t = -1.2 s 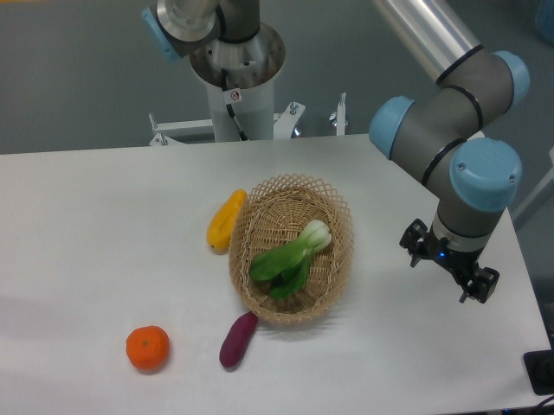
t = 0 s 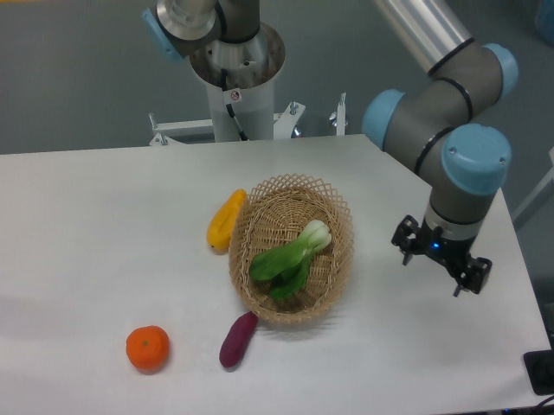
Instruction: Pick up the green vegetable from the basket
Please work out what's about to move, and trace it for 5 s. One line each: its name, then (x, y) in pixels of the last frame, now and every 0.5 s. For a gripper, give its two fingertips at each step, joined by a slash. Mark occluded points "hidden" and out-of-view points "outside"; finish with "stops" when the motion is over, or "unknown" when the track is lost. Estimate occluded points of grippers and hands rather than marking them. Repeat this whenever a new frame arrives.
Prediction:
green bok choy: (290, 259) (290, 259) (290, 259) (290, 259) (290, 259) (290, 258) (291, 256) (306, 260) (339, 270) (377, 279) (412, 286)
gripper: (456, 292)/(408, 264) (391, 268)/(350, 239) (340, 266)/(305, 235) (319, 263)/(287, 231) (311, 264)/(280, 231) (297, 255)/(286, 244) (293, 251)/(292, 249) (306, 253)/(305, 252) (340, 263)/(338, 262) (408, 280)/(406, 279) (430, 284)/(428, 283)

